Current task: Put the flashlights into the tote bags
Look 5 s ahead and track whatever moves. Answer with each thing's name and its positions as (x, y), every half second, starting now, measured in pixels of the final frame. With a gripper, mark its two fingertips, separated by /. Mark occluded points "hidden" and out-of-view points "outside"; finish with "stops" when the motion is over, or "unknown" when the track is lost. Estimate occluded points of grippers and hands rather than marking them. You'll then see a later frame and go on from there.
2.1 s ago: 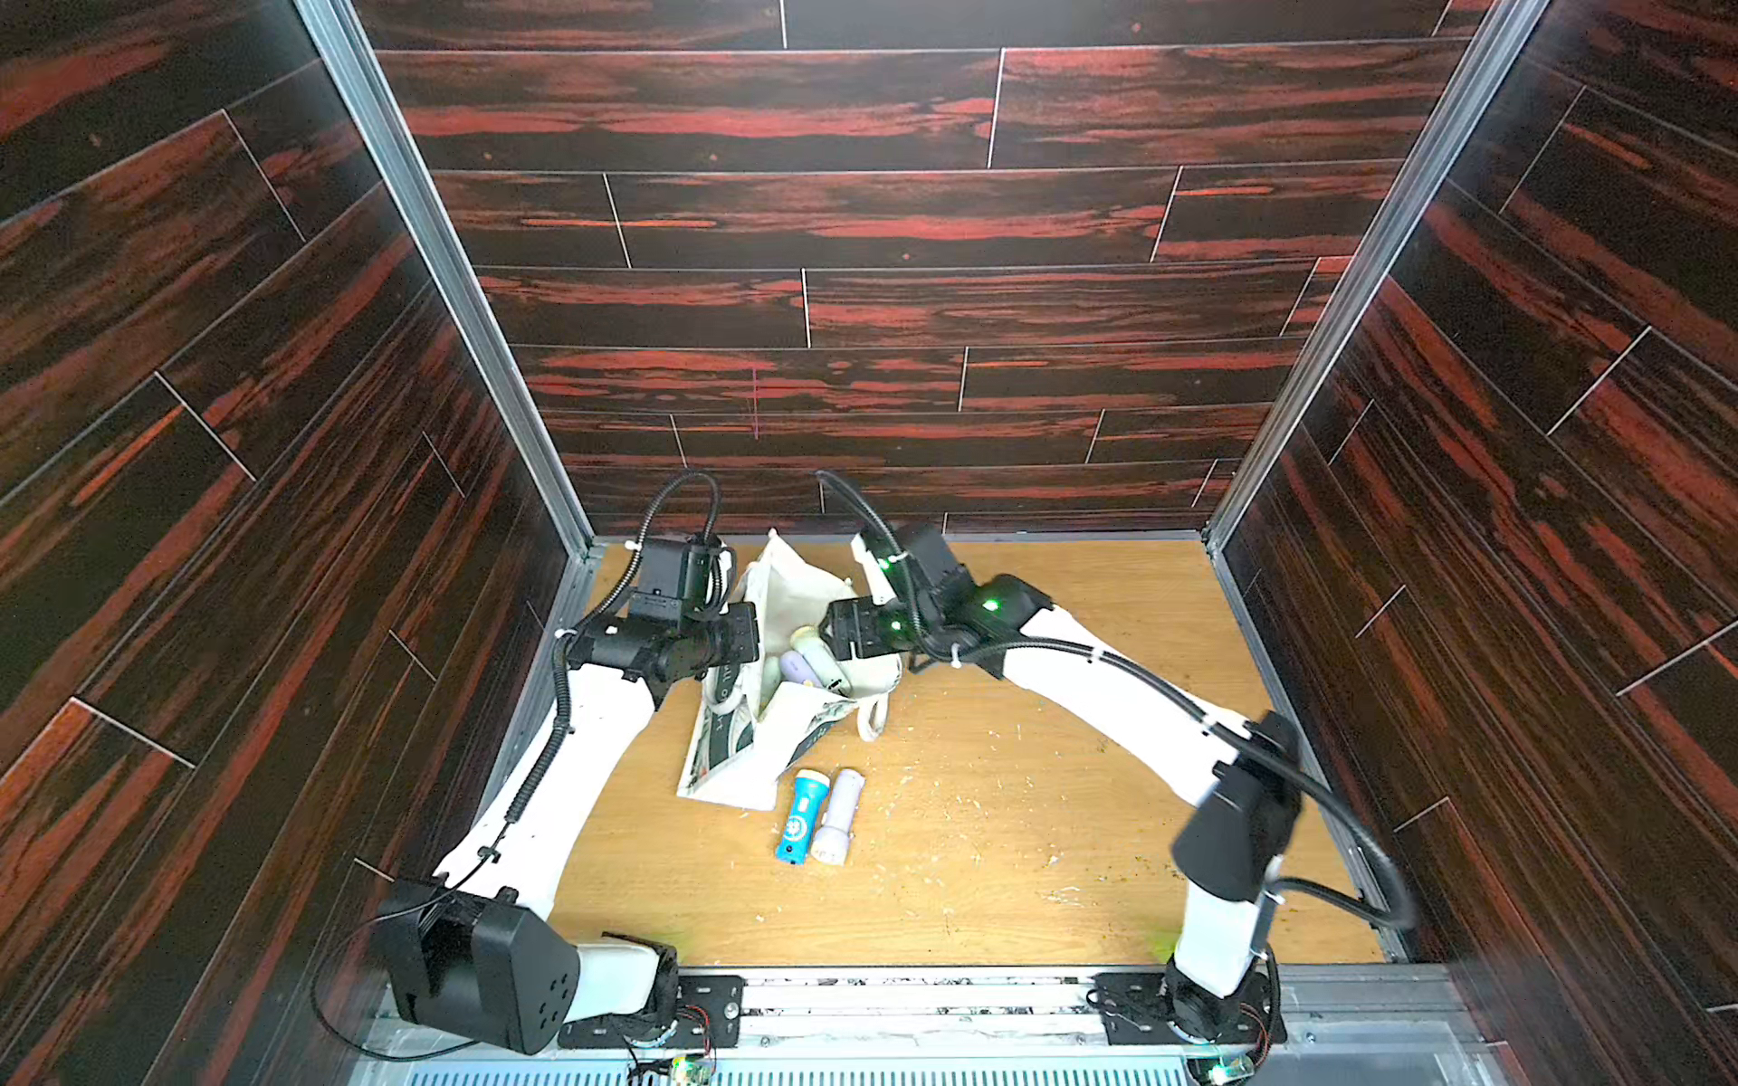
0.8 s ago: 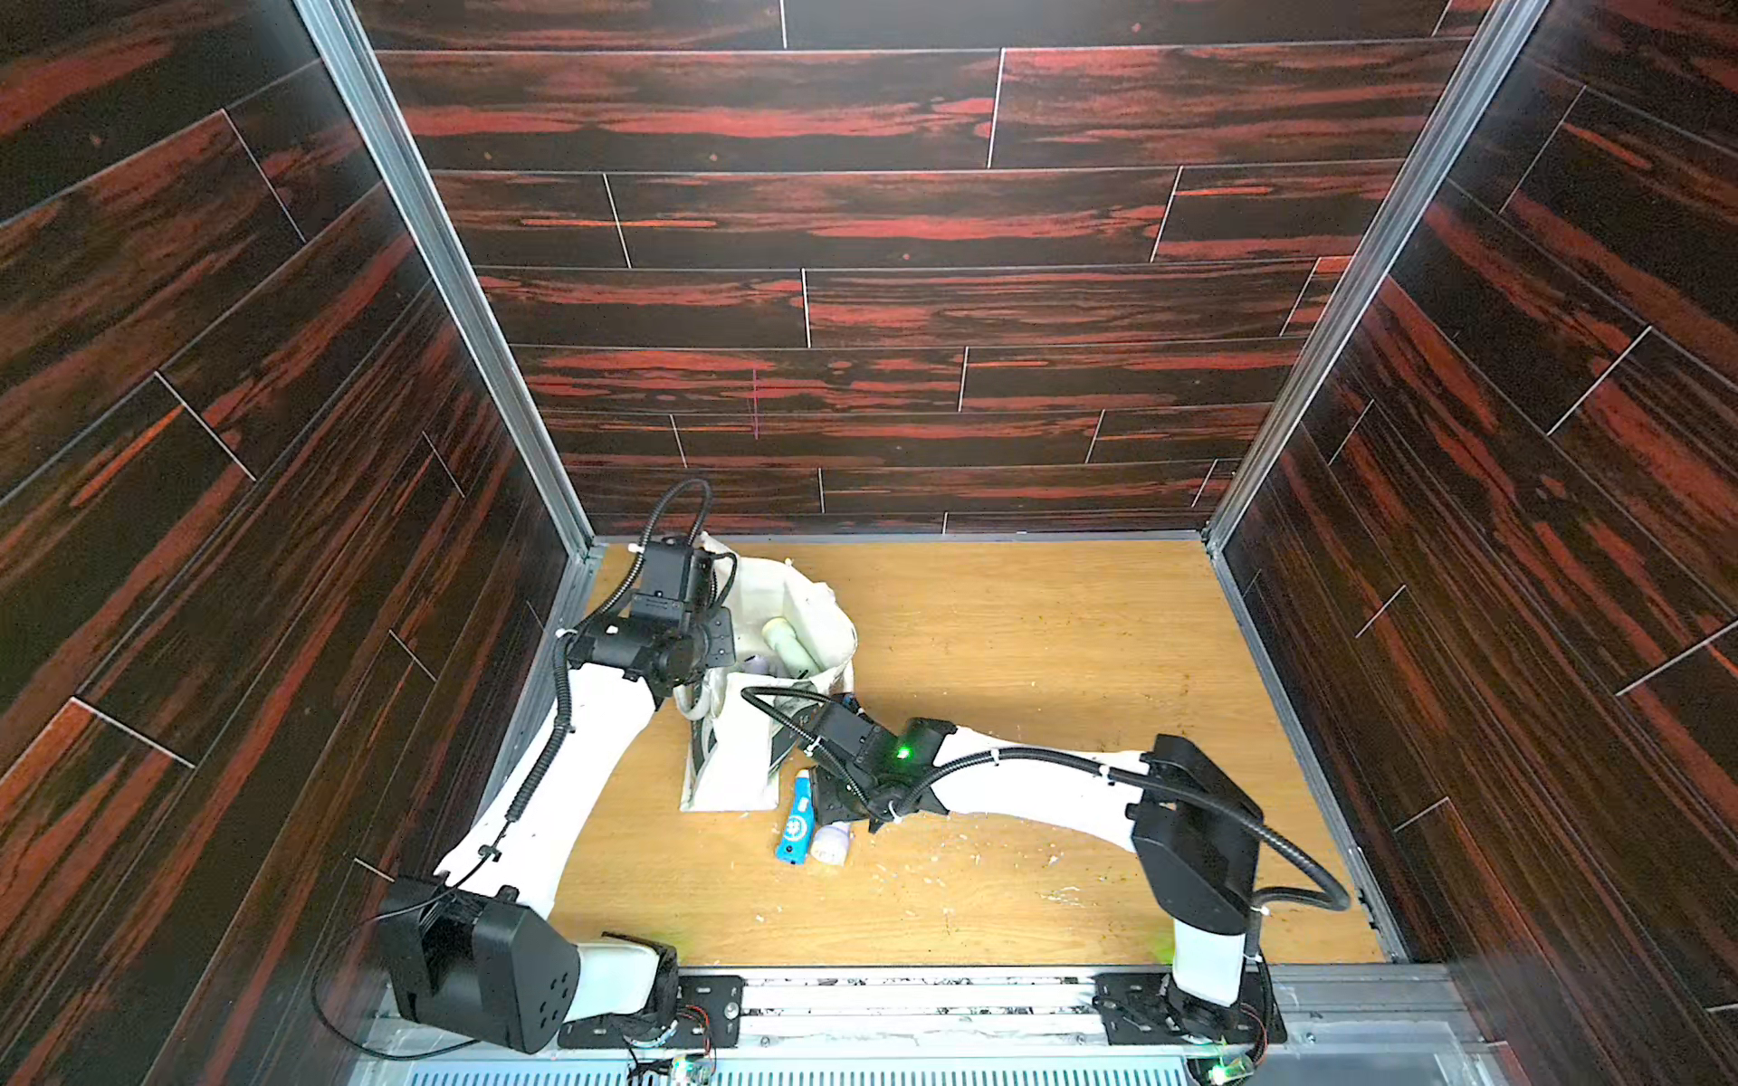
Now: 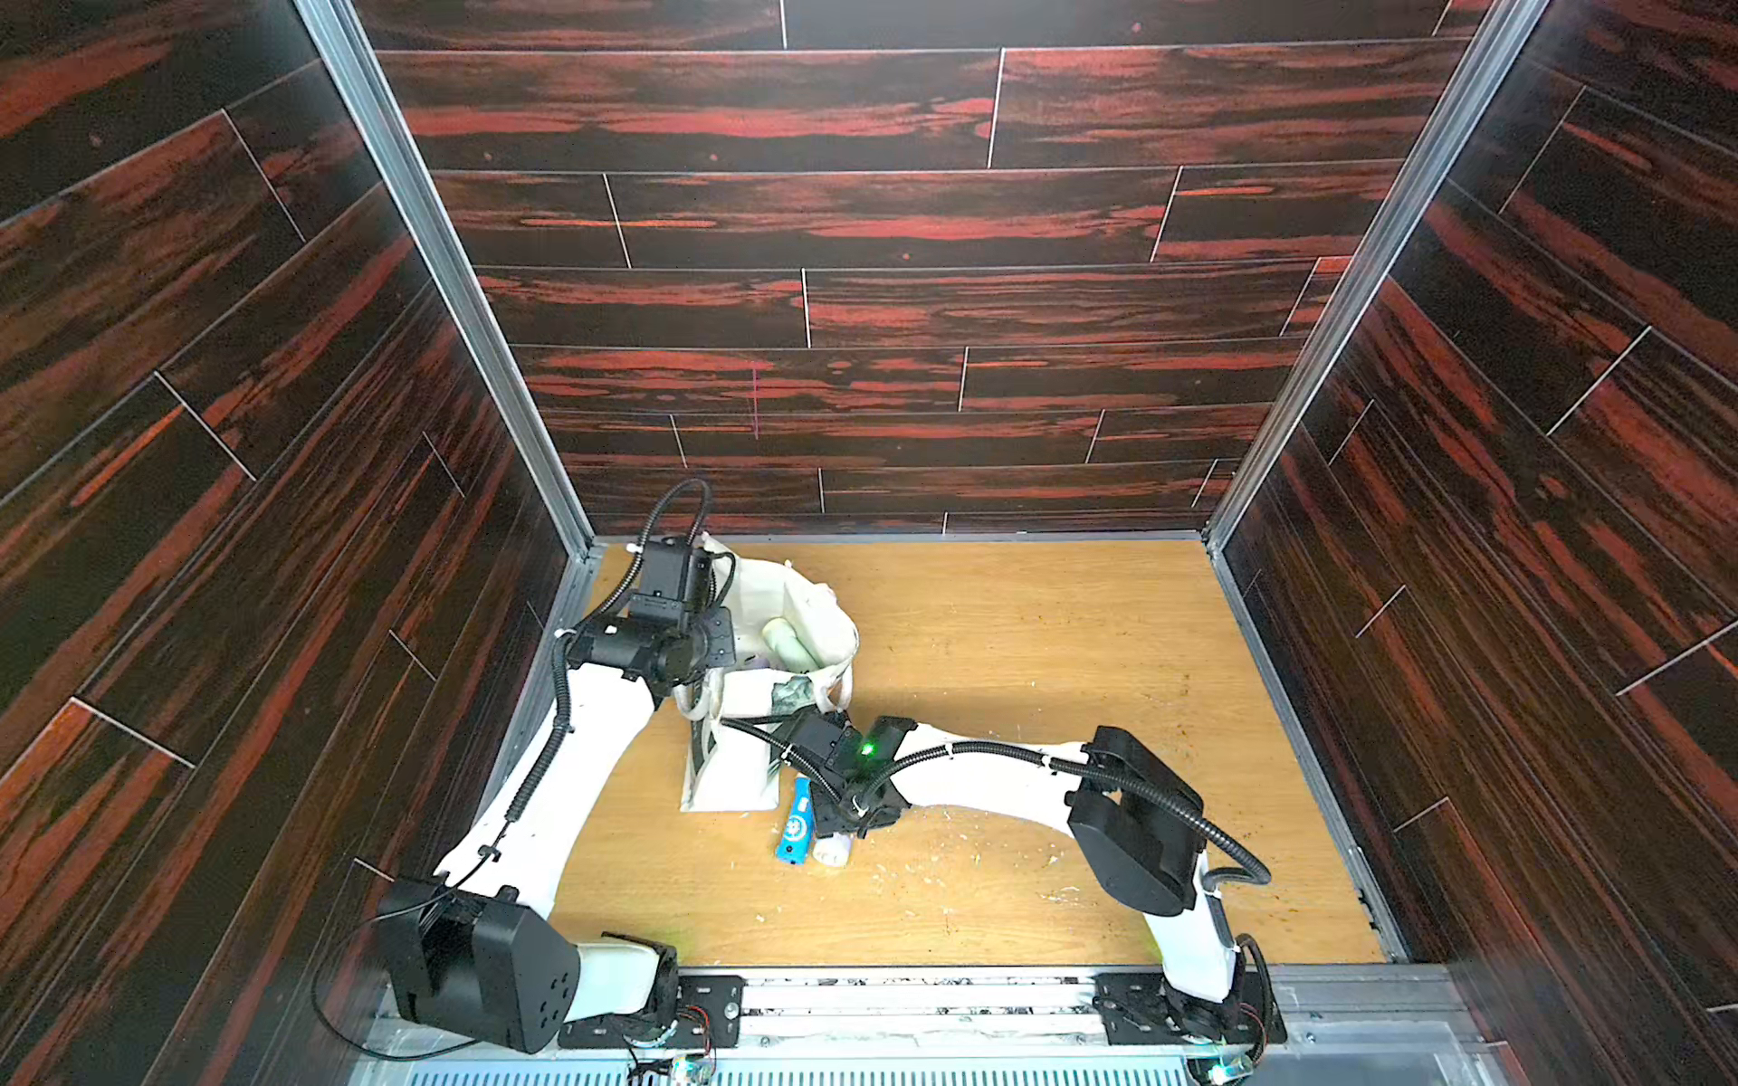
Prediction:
white flashlight: (839, 817) (847, 820) (858, 823) (903, 805) (905, 739) (884, 653) (854, 630) (835, 645) (820, 659) stops
pale green flashlight: (790, 649) (790, 649) (790, 649) (797, 649) (810, 655) (825, 659) (834, 662) hidden hidden hidden hidden
robot's left gripper: (700, 636)/(704, 636) (703, 636)/(707, 636) (705, 636)/(710, 636) (722, 634)/(726, 633) (773, 628)/(776, 627) (792, 628)/(795, 627) stops
robot's right gripper: (825, 820)/(861, 813) (830, 826)/(865, 820) (836, 828)/(862, 823) (884, 820)/(910, 818) (892, 732)/(919, 732) (864, 658)/(888, 653) (841, 648)/(863, 639) (823, 665)/(844, 659) (809, 682)/(829, 680) stops

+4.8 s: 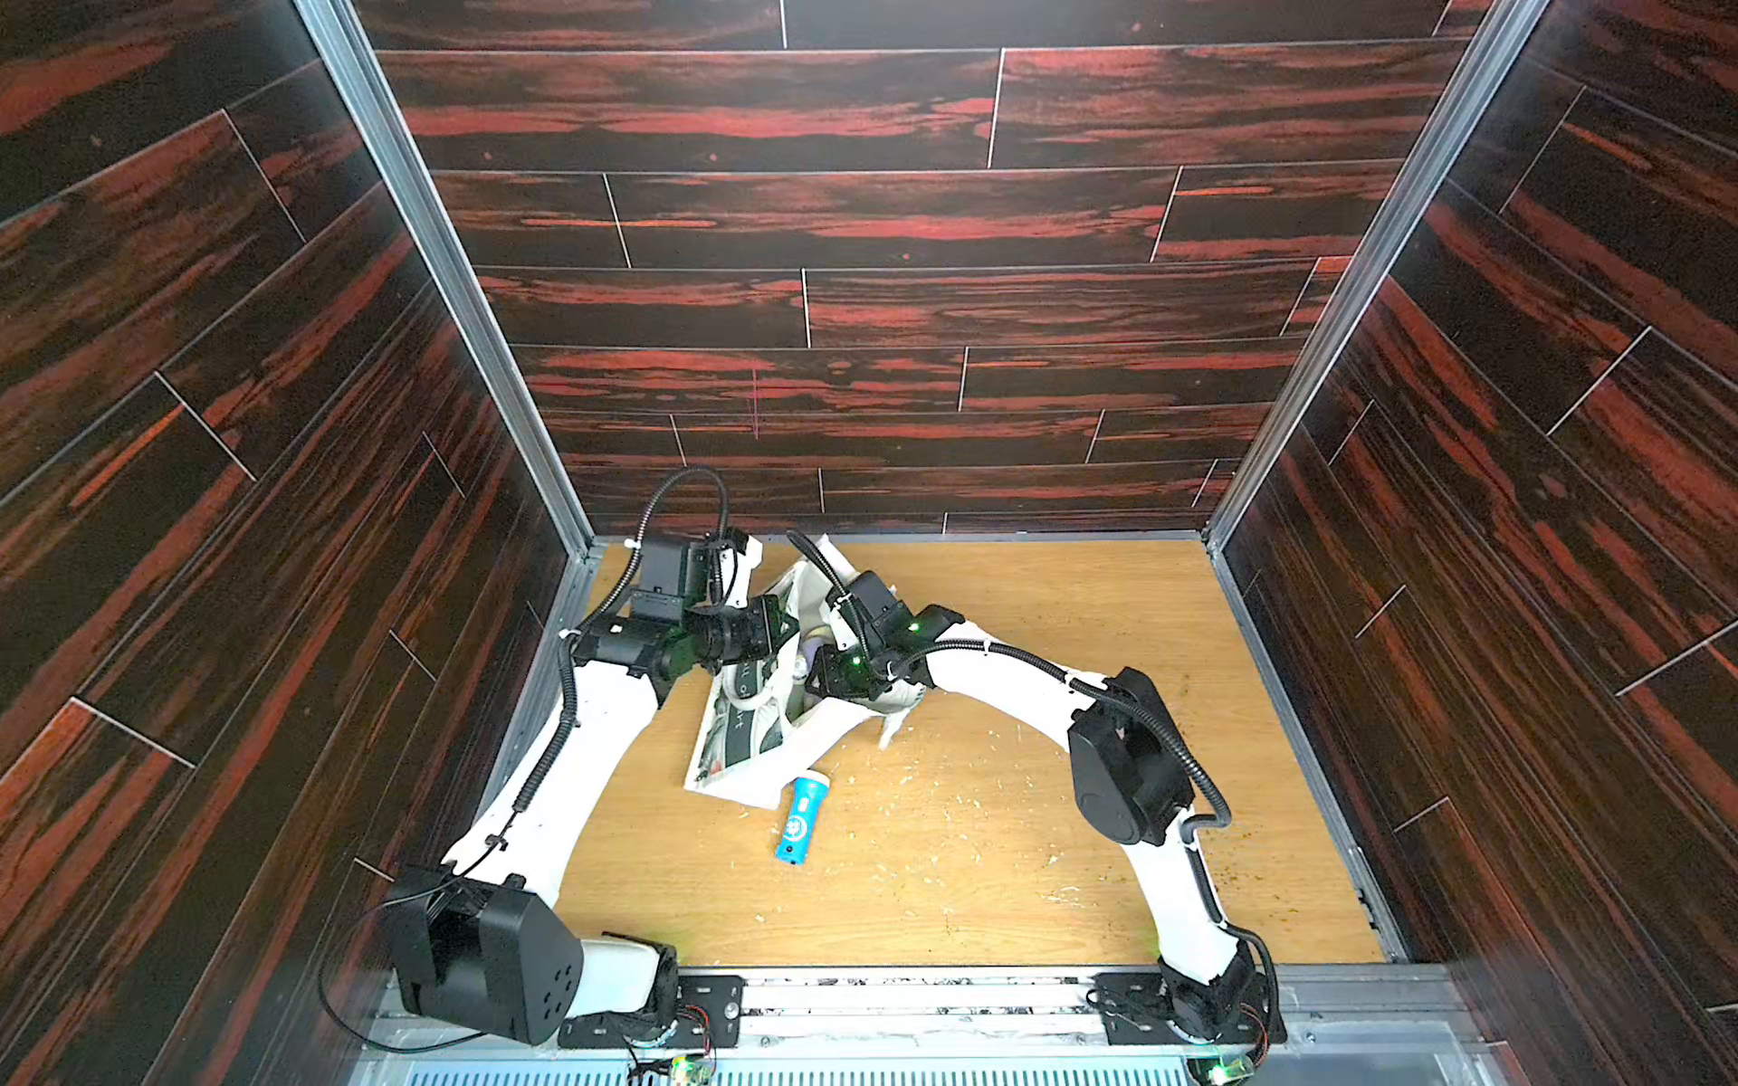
white tote bag: (796, 681) (792, 680) (787, 679) (772, 676) (759, 677) (744, 678) (734, 677) stops
white flashlight: (812, 668) (815, 667) (817, 665) (797, 659) (773, 656) (750, 651) (731, 648) stops
pale green flashlight: hidden hidden (826, 654) (812, 650) (788, 645) (763, 640) (745, 635) stops
robot's left gripper: (796, 627)/(799, 626) (797, 627)/(800, 627) (770, 631)/(774, 630) (726, 631)/(730, 630) (683, 638)/(687, 637) (650, 643)/(654, 642) stops
robot's right gripper: (809, 685)/(830, 685) (796, 682)/(841, 680) (830, 641)/(880, 639) (842, 705)/(892, 700) (817, 778)/(861, 773) (786, 796)/(825, 790) (784, 811)/(827, 802) (788, 823)/(831, 813) (791, 828)/(828, 819) (792, 831)/(822, 823) (820, 829)/(844, 824)

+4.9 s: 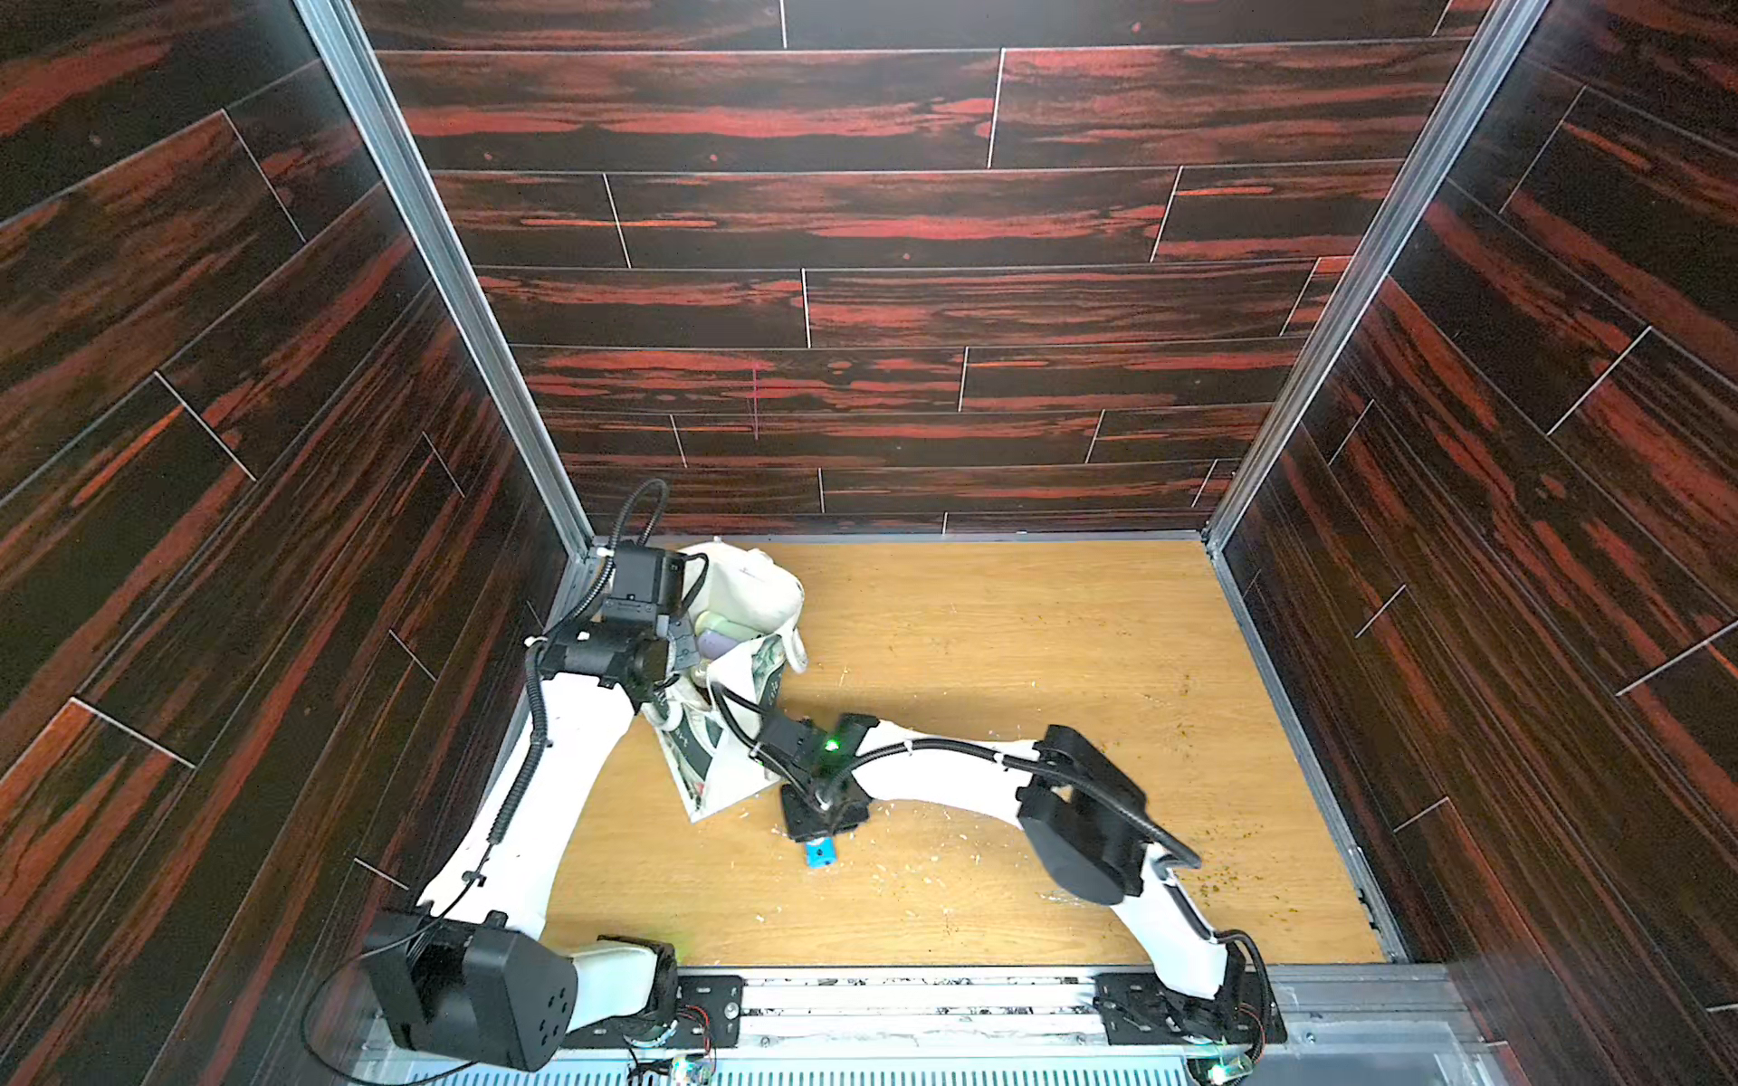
white tote bag: (725, 673) (733, 668) (766, 673) (793, 686) (805, 696) (807, 700) (796, 695) stops
white flashlight: (717, 643) (739, 646) (785, 668) (820, 685) (830, 689) (817, 679) hidden hidden hidden (824, 681) (820, 681)
blue flashlight: (817, 817) (894, 774) (912, 722) (886, 689) (864, 672) (850, 684) (823, 687) (810, 693) (798, 701) (790, 706) hidden
pale green flashlight: (728, 630) (750, 635) (798, 652) (828, 666) (842, 671) hidden hidden hidden hidden (839, 671) (839, 671)
robot's left gripper: (648, 642)/(652, 641) (697, 625)/(701, 624) (756, 626)/(760, 625) (792, 628)/(795, 628) (803, 630)/(807, 630) (803, 630)/(806, 630) (775, 629)/(779, 629) (770, 629)/(774, 629) (765, 630)/(769, 630) (740, 631)/(744, 630) (736, 631)/(740, 630)
robot's right gripper: (802, 830)/(826, 825) (879, 773)/(905, 773) (895, 723)/(920, 724) (849, 699)/(872, 694) (851, 667)/(873, 662) (839, 698)/(861, 692) (809, 704)/(829, 702) (800, 705)/(822, 704) (792, 694)/(836, 692) (892, 670)/(939, 674) (895, 696)/(936, 706)

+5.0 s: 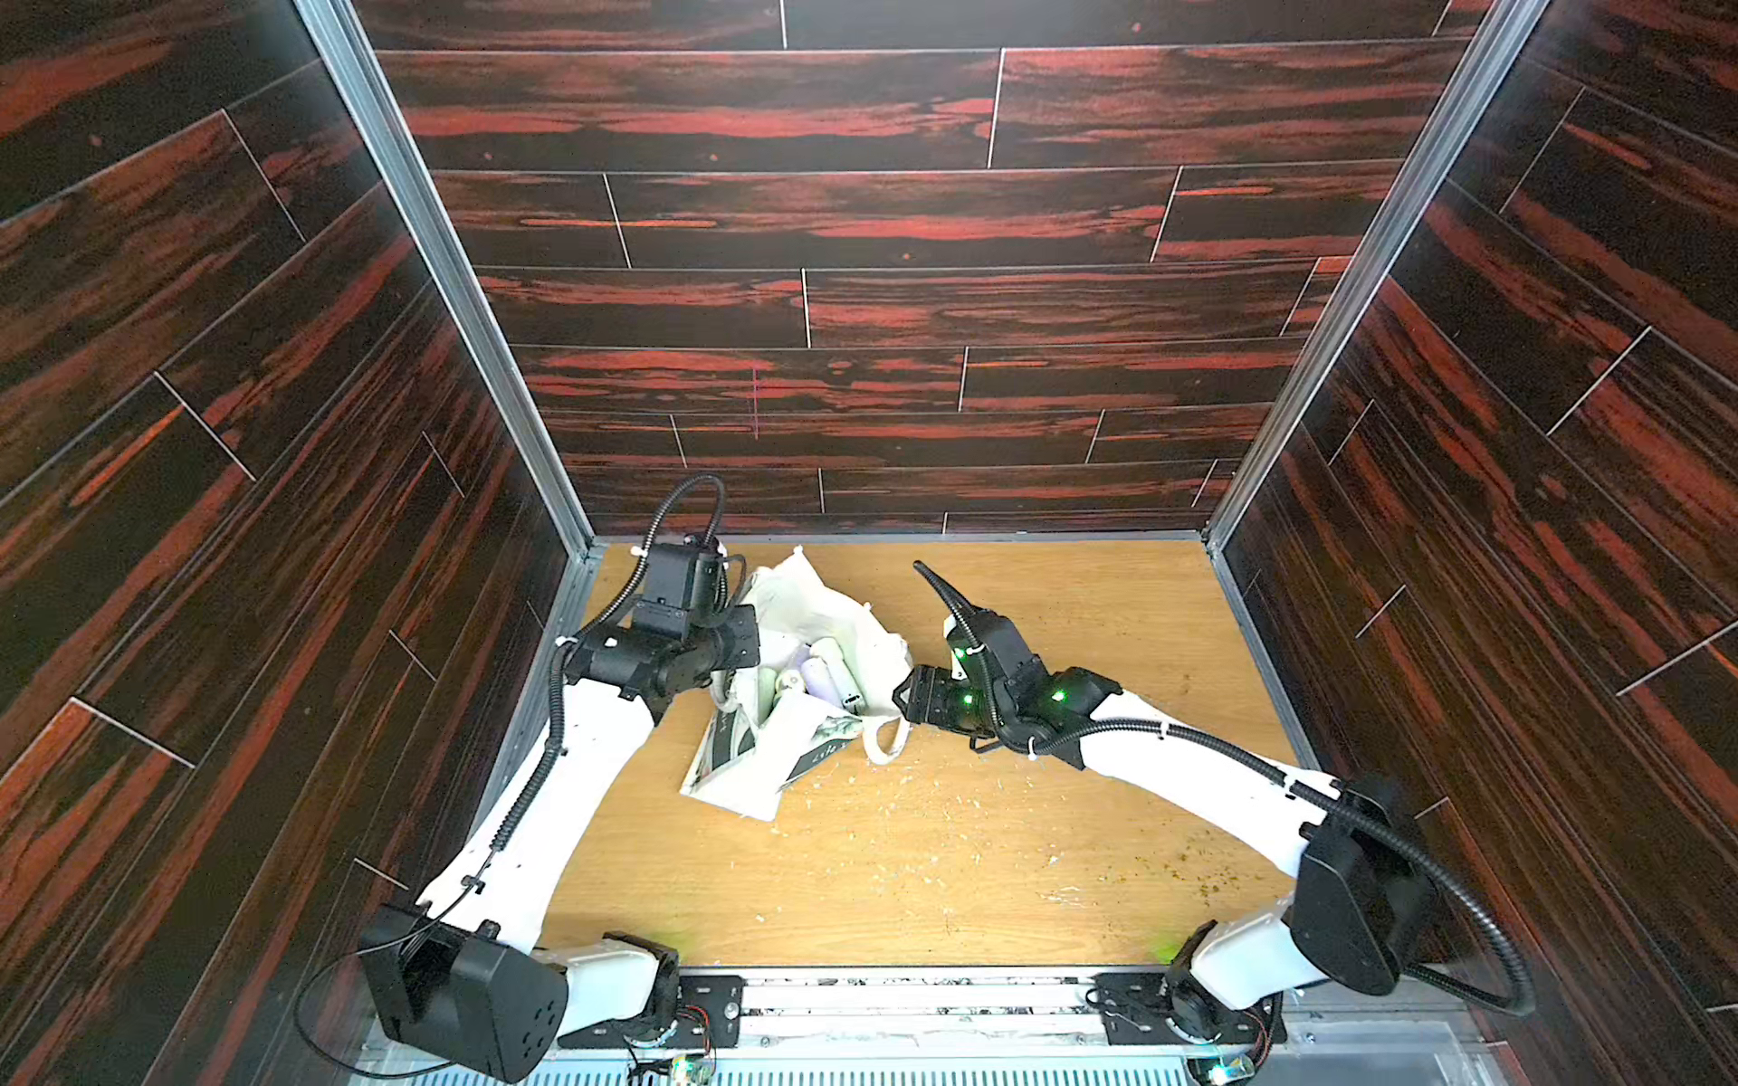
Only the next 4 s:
white tote bag: (790, 687) (790, 687) (822, 671) (876, 653) (906, 648) stops
white flashlight: (820, 681) (820, 681) (847, 663) (895, 641) (920, 635) stops
pale green flashlight: (839, 671) (839, 671) (864, 655) (915, 635) (944, 627) stops
robot's left gripper: (736, 631)/(740, 630) (737, 631)/(741, 630) (751, 621)/(755, 620) (808, 600)/(812, 599) (831, 601)/(839, 599) (735, 582)/(808, 566) (595, 680)/(672, 656) (599, 714)/(668, 695) (620, 704)/(685, 685)
robot's right gripper: (895, 695)/(935, 706) (894, 692)/(909, 697) (916, 662)/(917, 662) (966, 614)/(967, 614) (975, 598)/(984, 601) (1002, 554)/(1065, 574) (1142, 637)/(1211, 665) (1133, 677)/(1200, 692) (1121, 677)/(1187, 684)

